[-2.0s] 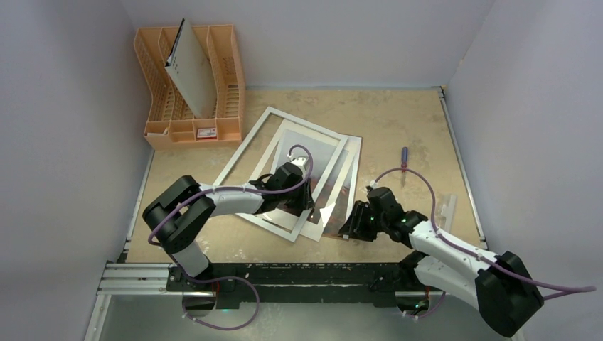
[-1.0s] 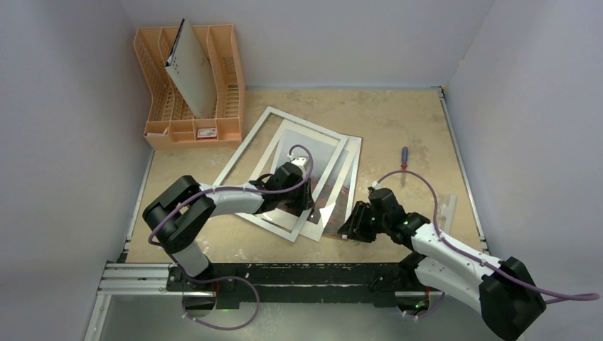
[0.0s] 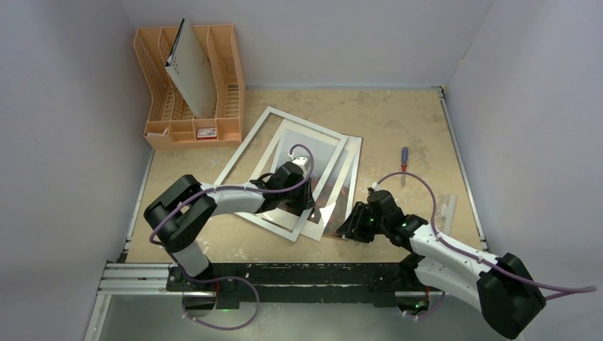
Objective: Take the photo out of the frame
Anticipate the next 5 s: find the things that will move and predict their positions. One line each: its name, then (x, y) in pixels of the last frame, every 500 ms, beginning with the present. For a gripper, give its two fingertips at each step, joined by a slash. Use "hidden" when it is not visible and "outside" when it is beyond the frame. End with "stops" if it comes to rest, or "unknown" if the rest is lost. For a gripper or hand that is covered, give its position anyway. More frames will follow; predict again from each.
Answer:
robot's left gripper: (308, 202)/(313, 203) (308, 202)/(313, 203) (308, 202)/(313, 203) (309, 202)/(314, 203) (306, 202)/(311, 203) (298, 206)/(302, 206) stops
robot's right gripper: (338, 231)/(346, 235) (339, 232)/(347, 236) (339, 234)/(347, 237) (339, 234)/(346, 237) (340, 221)/(348, 224) (340, 214)/(351, 216) (339, 213)/(350, 213) (337, 212)/(344, 212) (329, 207)/(335, 207) stops

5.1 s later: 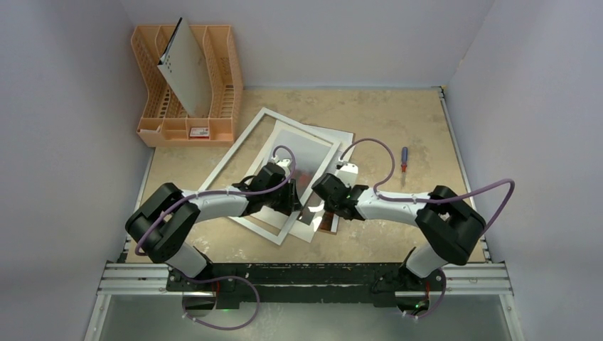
white picture frame: (269, 173) (269, 173) (269, 174) (269, 174) (269, 174) (269, 174) (269, 174) (269, 174) (269, 174) (264, 179) (260, 183)
robot's left gripper: (296, 206)/(300, 206) (295, 206)/(300, 207) (295, 207)/(300, 208) (295, 208)/(300, 209) (295, 208)/(300, 209) (295, 208)/(299, 209) (295, 208)/(300, 209) (295, 208)/(300, 209) (295, 208)/(300, 208) (293, 207)/(298, 208) (277, 226)/(281, 227)
robot's right gripper: (333, 208)/(335, 208) (333, 209)/(335, 210) (333, 222)/(336, 223) (335, 235)/(344, 238) (330, 228)/(339, 232) (330, 226)/(338, 231) (331, 225)/(337, 228) (329, 221)/(331, 222) (339, 226)/(341, 226) (348, 171)/(354, 174) (344, 120)/(353, 123)

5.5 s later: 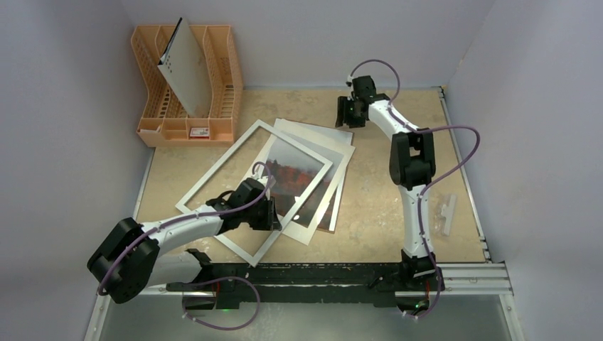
white picture frame: (255, 188) (256, 189) (258, 190) (261, 188) (267, 181) (273, 175) stops
autumn forest photo: (304, 175) (303, 180) (303, 186) stops
cream mat border: (294, 179) (294, 182) (295, 185) (298, 189) (302, 178) (305, 168) stops
brown backing board: (304, 175) (303, 180) (303, 186) (303, 191) (303, 191) (305, 189) stops
robot's left gripper: (277, 226)/(280, 226) (277, 226)/(279, 226) (277, 227)/(279, 227) (280, 225)/(282, 225) (291, 215)/(292, 215) (305, 200)/(306, 200) stops
robot's right gripper: (337, 126)/(349, 126) (329, 131)/(334, 130) (341, 146)/(341, 146) (348, 160)/(348, 160) (347, 161)/(347, 161) (355, 156)/(369, 158) (328, 227)/(339, 230) (312, 244)/(321, 248) (313, 246)/(322, 251) stops

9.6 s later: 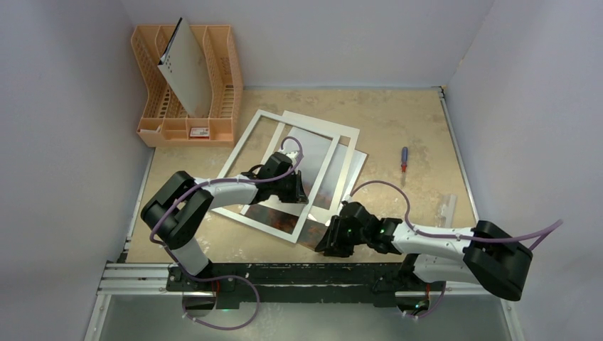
white picture frame: (276, 173) (276, 173) (276, 173) (276, 173) (275, 173) (275, 173) (275, 173) (275, 173) (275, 173) (284, 176) (302, 181)
autumn forest photo: (305, 187) (305, 187) (305, 187) (306, 187) (309, 183) (339, 171) (358, 154) (312, 142) (284, 152) (306, 188) (320, 194)
robot's left gripper: (306, 200)/(307, 200) (306, 200)/(307, 200) (306, 200)/(307, 200) (306, 200)/(307, 200) (306, 199)/(307, 199) (314, 196)/(315, 195) (329, 192)/(332, 191) (227, 144)/(241, 138) (218, 179)/(231, 171) (233, 176)/(244, 171) (239, 190)/(255, 185)
robot's right gripper: (316, 249)/(323, 253) (315, 247)/(322, 251) (315, 248)/(323, 252) (316, 236)/(323, 240) (321, 234)/(321, 234) (355, 203)/(355, 203) (374, 133)/(374, 133) (298, 104)/(298, 104) (340, 149)/(340, 149) (359, 196)/(359, 196) (358, 191)/(375, 203)

